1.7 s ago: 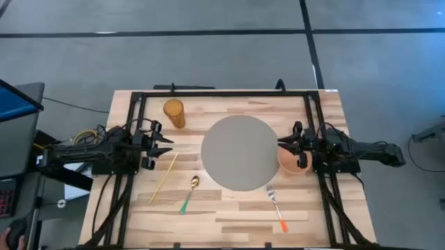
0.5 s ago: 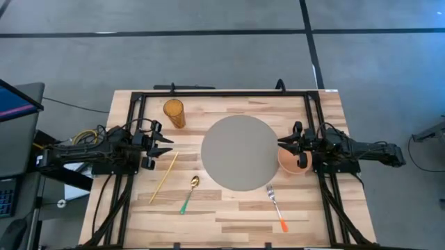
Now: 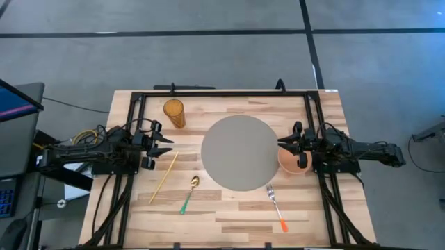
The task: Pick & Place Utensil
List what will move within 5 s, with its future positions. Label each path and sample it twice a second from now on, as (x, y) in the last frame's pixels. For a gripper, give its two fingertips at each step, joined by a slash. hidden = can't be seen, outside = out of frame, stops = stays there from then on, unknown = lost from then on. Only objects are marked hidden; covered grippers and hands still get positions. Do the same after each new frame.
terracotta bowl: (295, 158) (295, 158) (295, 158) (295, 158) (295, 158) (295, 158) (295, 158) (295, 158) (291, 154) (282, 148) (256, 141)
left gripper: (174, 142)/(172, 149) (172, 139)/(170, 145) (169, 135)/(168, 142) (167, 132)/(166, 139) (184, 123)/(184, 129) stops
right gripper: (277, 140)/(277, 144) (283, 132)/(282, 137) (288, 125)/(287, 130) (293, 117)/(292, 123) (284, 119)/(282, 127) (281, 137)/(277, 143) (283, 146)/(277, 154) (286, 150)/(282, 156) (282, 152)/(279, 156) (273, 151)/(271, 153) (255, 145)/(253, 148)

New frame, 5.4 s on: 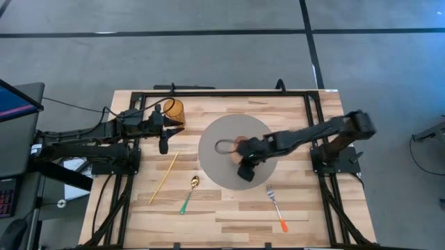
right gripper: (248, 156)/(245, 158) (241, 162)/(239, 165) (239, 161)/(238, 164) (238, 160)/(237, 162) (238, 157)/(236, 163) (238, 153)/(236, 164) (239, 149)/(237, 161) (240, 145)/(238, 158) (253, 143)/(251, 155) (253, 140)/(251, 151) (249, 138)/(247, 147)

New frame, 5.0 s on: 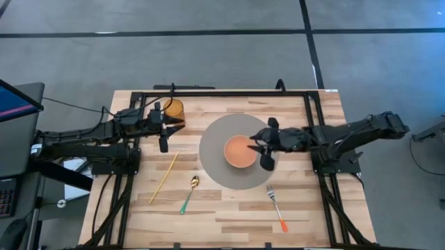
amber drinking glass: (175, 113) (175, 113) (175, 113) (175, 113) (175, 113) (175, 113) (175, 113) (185, 115) (200, 117) (207, 124) (208, 128)
left gripper: (185, 120)/(186, 126) (185, 120)/(186, 126) (185, 120)/(186, 126) (185, 120)/(186, 126) (182, 109)/(187, 115) (178, 106)/(184, 111) (175, 111)/(179, 114) (182, 113)/(184, 116) (194, 114)/(195, 117) (202, 120)/(203, 124) (204, 123)/(206, 129)
right gripper: (249, 138)/(247, 147) (252, 138)/(250, 146) (253, 138)/(251, 146) (252, 138)/(250, 146) (254, 131)/(251, 139) (255, 128)/(251, 136) stops

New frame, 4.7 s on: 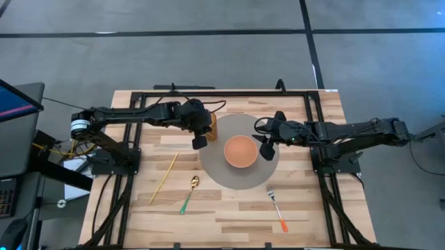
yellow chopstick: (163, 178) (163, 178) (163, 178) (163, 178) (163, 178) (163, 178) (163, 178) (163, 178) (160, 168) (161, 164) (162, 164)
left gripper: (204, 124)/(205, 127) (204, 123)/(207, 130) (206, 124)/(207, 135) (201, 129)/(202, 140) (193, 136)/(194, 146) (184, 144)/(186, 152) (171, 152)/(176, 156) (168, 154)/(176, 157) (170, 155)/(175, 158) (172, 155)/(176, 157) (173, 153)/(177, 155)

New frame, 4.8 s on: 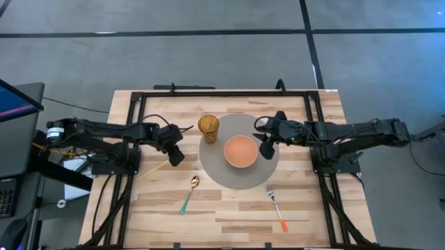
left gripper: (172, 155)/(176, 157) (175, 151)/(178, 153) (177, 147)/(181, 149) (179, 145)/(183, 147) (184, 144)/(189, 147) (190, 142)/(195, 147) (192, 141)/(198, 146) stops
right gripper: (255, 127)/(252, 134) (257, 130)/(253, 138) (258, 133)/(254, 142) (274, 150)/(269, 162) (284, 164)/(284, 175) (293, 176)/(300, 187) (286, 187)/(295, 196) (286, 193)/(295, 202) (287, 198)/(296, 207) (285, 199)/(294, 207) (283, 199)/(293, 208)

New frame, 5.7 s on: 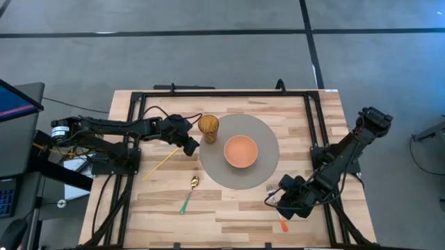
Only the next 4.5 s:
orange-handled fork: (277, 208) (277, 208) (277, 208) (277, 208) (277, 208) (275, 203) (272, 190) (271, 171) (268, 155) (263, 152)
left gripper: (193, 141)/(200, 144) (193, 141)/(200, 144) (193, 141)/(200, 144) (194, 141)/(201, 144) (195, 140)/(201, 144) (195, 140)/(201, 144) (195, 140)/(202, 144) (199, 139)/(204, 143) (205, 138)/(208, 142) (210, 141)/(211, 145)
right gripper: (280, 199)/(290, 207) (276, 201)/(286, 208) (274, 203)/(284, 207) (275, 205)/(282, 207) (276, 207)/(280, 208) (274, 202)/(277, 203) (271, 189)/(275, 190) (270, 170)/(272, 172) (269, 154)/(268, 156) (265, 151)/(263, 154)

